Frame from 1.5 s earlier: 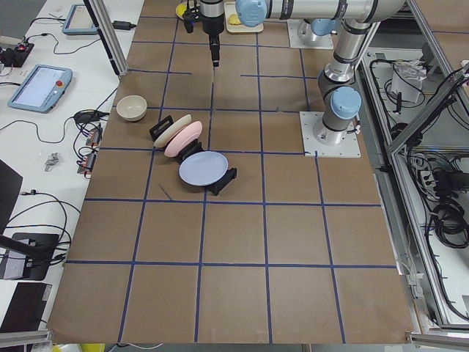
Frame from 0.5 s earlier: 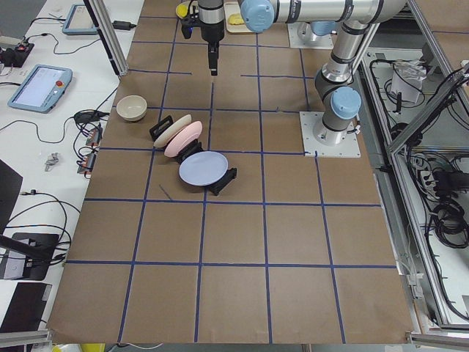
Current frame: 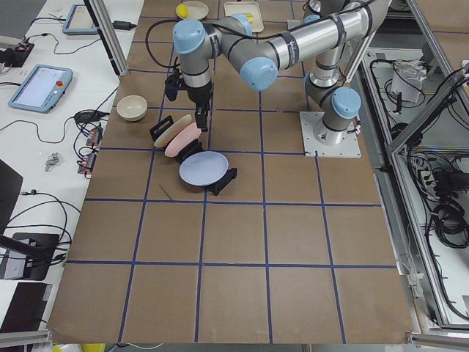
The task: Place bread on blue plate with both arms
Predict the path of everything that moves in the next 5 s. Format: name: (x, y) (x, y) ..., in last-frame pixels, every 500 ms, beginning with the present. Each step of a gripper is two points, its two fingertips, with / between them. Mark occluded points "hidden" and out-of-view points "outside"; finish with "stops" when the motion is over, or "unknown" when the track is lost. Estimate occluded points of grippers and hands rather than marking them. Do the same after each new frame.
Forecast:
blue plate: (204, 168) (204, 168) (204, 168) (204, 168) (203, 167) (203, 165) (211, 154) (219, 143) (219, 117) (210, 84) (198, 69)
robot's left gripper: (205, 130)/(207, 111) (194, 174)/(198, 153) (194, 187)/(197, 166) (197, 189)/(199, 170) (198, 188)/(200, 175) (196, 182)/(196, 181) (196, 179)/(196, 178) (207, 168)/(207, 166) (217, 132)/(217, 131) (206, 95)/(206, 94) (197, 79)/(197, 78)
robot's right gripper: (238, 1)/outside (241, 10)/(237, 1) (239, 18)/(236, 10) (241, 22)/(239, 14) (242, 22)/(241, 18) (244, 15)/(243, 14) (243, 3)/(242, 2) outside outside stops

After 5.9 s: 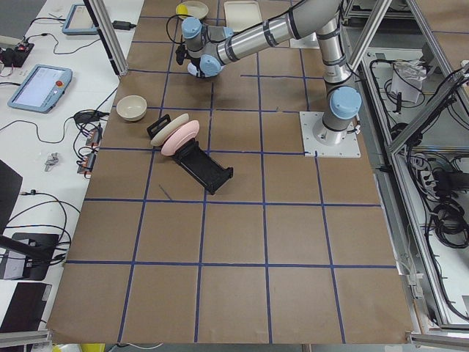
yellow bread: hidden hidden hidden (212, 51) (205, 58) (200, 64) stops
robot's left gripper: (205, 78)/(205, 77) (204, 84)/(204, 72) (209, 82)/(208, 66) (217, 64)/(216, 48) (215, 60)/(215, 44) (215, 58)/(215, 42) (215, 58)/(215, 42) (215, 58)/(215, 43) (216, 58)/(216, 42) (221, 58)/(220, 42) (222, 58)/(221, 43)
robot's right gripper: outside outside (227, 25)/(227, 23) (210, 55)/(210, 53) (201, 65)/(201, 62) (198, 67)/(196, 57) (198, 56)/(195, 44) (204, 21)/(201, 10) (224, 7)/outside (246, 1)/outside outside

